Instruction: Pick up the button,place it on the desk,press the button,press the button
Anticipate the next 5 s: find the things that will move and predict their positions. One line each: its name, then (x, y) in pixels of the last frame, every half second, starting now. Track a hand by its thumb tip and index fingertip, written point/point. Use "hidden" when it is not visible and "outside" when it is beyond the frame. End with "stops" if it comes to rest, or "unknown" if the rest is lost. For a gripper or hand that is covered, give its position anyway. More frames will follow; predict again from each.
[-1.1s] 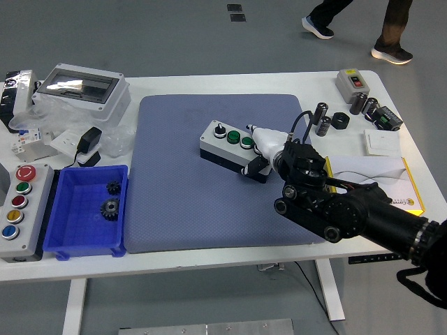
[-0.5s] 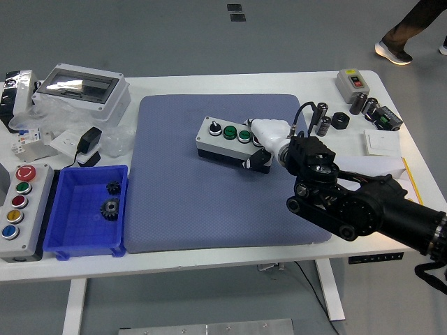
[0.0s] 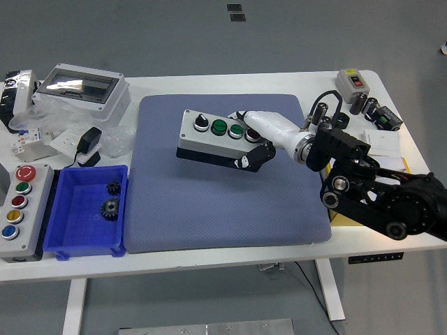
grey push-button box with selector switch: (221, 140) (228, 179) (237, 182) (236, 187) (235, 186) (237, 186) (240, 183) (244, 181) stops
white and black robot hand: (236, 163)/(228, 117) (245, 199)/(229, 154) (252, 202)/(238, 159) (251, 206)/(234, 163) (251, 205)/(232, 162) (254, 204)/(233, 161) (257, 200)/(237, 158) (257, 196)/(242, 157) (259, 192)/(244, 152) (275, 180)/(256, 138) (296, 188)/(271, 156)

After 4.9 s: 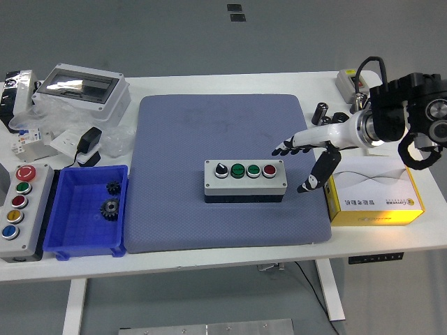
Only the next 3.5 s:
white and black robot hand: (298, 190)/(272, 154) (286, 183)/(265, 164) (285, 183)/(270, 166) (302, 158)/(282, 142) (311, 123)/(300, 95) (336, 103)/(347, 59) (386, 75)/(400, 53) (423, 67)/(441, 46)

